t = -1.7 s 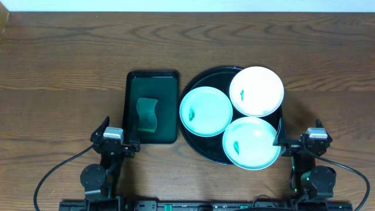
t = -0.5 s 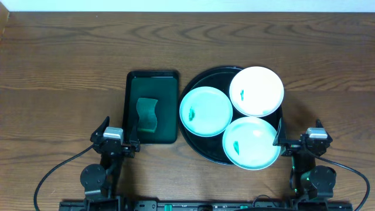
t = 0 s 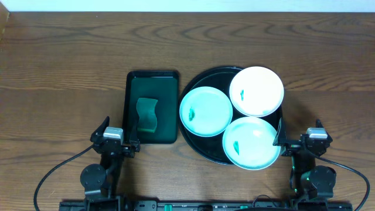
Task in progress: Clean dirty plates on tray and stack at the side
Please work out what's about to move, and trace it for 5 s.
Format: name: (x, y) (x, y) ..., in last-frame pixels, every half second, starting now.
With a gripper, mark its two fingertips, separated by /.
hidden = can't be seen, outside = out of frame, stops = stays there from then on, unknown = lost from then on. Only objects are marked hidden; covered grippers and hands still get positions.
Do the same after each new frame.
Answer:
robot's left gripper: (109, 119)/(135, 122) (109, 119)/(135, 122) (109, 119)/(135, 122) (110, 119)/(135, 122) (114, 122)/(138, 124) (101, 110)/(127, 108) (112, 114)/(134, 106) (127, 116)/(140, 112) (124, 121)/(138, 117) stops
robot's right gripper: (282, 119)/(316, 121) (282, 119)/(316, 121) (282, 119)/(316, 121) (279, 120)/(312, 120) (274, 122)/(306, 121) (280, 103)/(314, 101) (260, 98)/(287, 101) (249, 105)/(259, 106) (237, 104)/(249, 104) (238, 104)/(245, 104) (231, 106)/(238, 106)

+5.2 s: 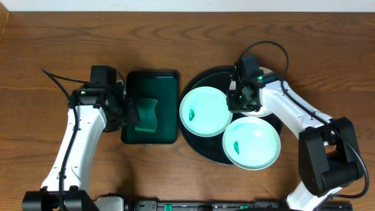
robot's left gripper: (123, 121)/(137, 116) (123, 121)/(137, 116) (122, 121)/(137, 116) (122, 121)/(137, 116) (129, 113)/(143, 109) (133, 113)/(145, 110) (136, 112)/(146, 109) (140, 110)/(149, 108) (139, 111)/(149, 109) (139, 112)/(149, 109) (139, 114)/(150, 112)

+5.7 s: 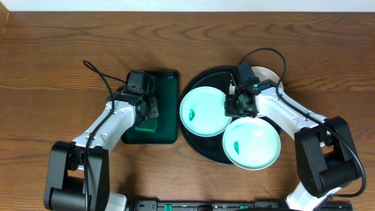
green sponge: (146, 115) (147, 115) (146, 114) (141, 104) (138, 106) (140, 104) (143, 98) (150, 97) (167, 96) (191, 104) (195, 109)
robot's left gripper: (141, 113)/(152, 111) (140, 114)/(151, 112) (146, 116)/(148, 115) (141, 97)/(143, 97) (137, 101)/(139, 101) (138, 96)/(140, 96) (141, 96)/(143, 95) (148, 93)/(150, 93) (167, 90)/(169, 90) (190, 100)/(192, 100) (194, 106)/(196, 106)

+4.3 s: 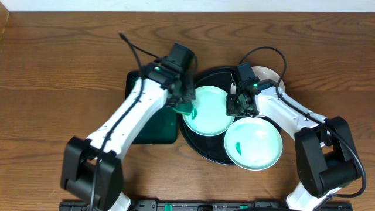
green sponge: (185, 100) (195, 107) (196, 110) (196, 111) (196, 111) (196, 111) (195, 110) (194, 109) (194, 109) (197, 111) (199, 107)
robot's left gripper: (183, 96)/(185, 96) (193, 105)/(195, 105) (194, 108)/(196, 108) (195, 109)/(196, 108) (195, 109)/(196, 108) (196, 109)/(198, 109) (203, 105)/(205, 105) (198, 100)/(199, 100) (192, 106)/(194, 106) (196, 108)/(198, 108) (206, 108)/(208, 108)

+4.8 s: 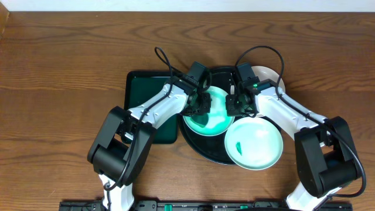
green sponge: (199, 113) (200, 99) (198, 105) (196, 111) (203, 110) (202, 113) (198, 117) (200, 116) (203, 114) (206, 112) (208, 113)
robot's left gripper: (202, 110)/(204, 110) (201, 95)/(203, 95) (193, 107)/(195, 107) (197, 109)/(199, 109) (209, 112)/(211, 112) (200, 108)/(201, 108) (197, 115)/(199, 114) (203, 113)/(205, 113) (212, 114)/(214, 114) (199, 107)/(201, 107) (196, 114)/(198, 114)

